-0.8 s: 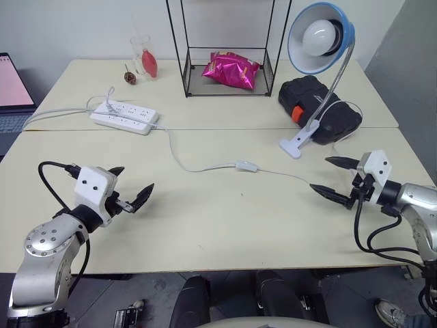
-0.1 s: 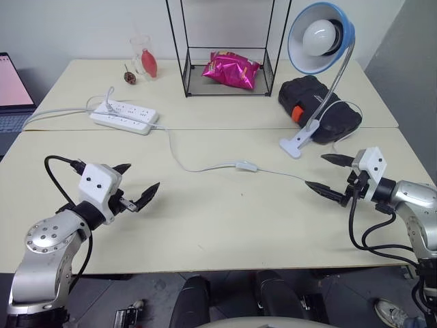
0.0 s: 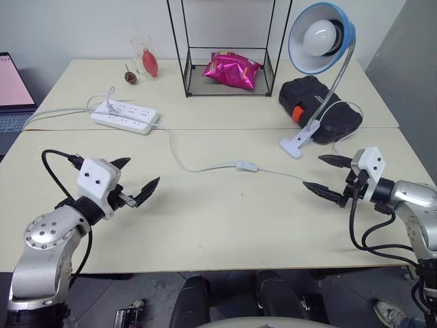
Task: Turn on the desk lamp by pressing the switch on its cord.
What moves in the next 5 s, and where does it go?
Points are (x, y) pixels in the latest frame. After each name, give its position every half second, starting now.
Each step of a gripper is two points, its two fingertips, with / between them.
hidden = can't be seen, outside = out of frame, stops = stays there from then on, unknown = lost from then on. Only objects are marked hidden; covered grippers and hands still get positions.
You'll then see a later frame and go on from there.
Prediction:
white inline cord switch: (247, 166) (247, 166) (247, 166) (247, 166) (247, 166) (248, 165) (251, 152) (252, 145) stops
left gripper: (131, 158)/(160, 176) (177, 156)/(197, 173) (222, 154)/(234, 170) (237, 159)/(246, 173) (243, 162)/(249, 172) (245, 162)/(248, 169) (247, 149)/(251, 158) (248, 142)/(253, 153) (248, 144)/(253, 156) stops
right gripper: (318, 156)/(302, 182) (306, 164)/(288, 188) (295, 172)/(274, 194) (296, 176)/(273, 197) (296, 180)/(273, 200) (298, 181)/(273, 199) (280, 178)/(266, 181) (261, 166)/(256, 158) (254, 151)/(249, 140) (254, 151)/(249, 139) (251, 150)/(247, 147)

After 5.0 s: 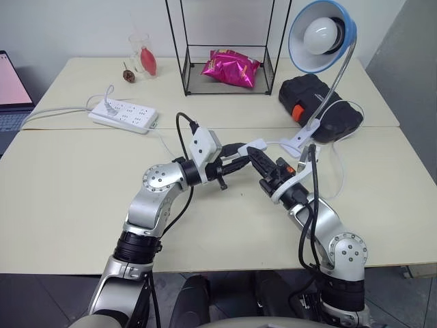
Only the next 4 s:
white inline cord switch: (253, 147) (253, 146) (253, 146) (253, 146) (251, 150) (245, 158) (239, 170) (236, 178) (235, 174)
left gripper: (248, 145)/(251, 158) (248, 144)/(253, 156) (248, 144)/(253, 156) (248, 145)/(252, 157) (246, 148)/(250, 160) (240, 156)/(245, 167) (235, 167)/(239, 176) (233, 175)/(237, 184) (226, 167)/(238, 189)
right gripper: (251, 150)/(247, 147) (254, 150)/(250, 141) (254, 150)/(250, 140) (252, 150)/(248, 143) (257, 153)/(250, 150) (271, 162)/(256, 165) (284, 170)/(264, 184) (290, 174)/(275, 202) (287, 169)/(274, 198)

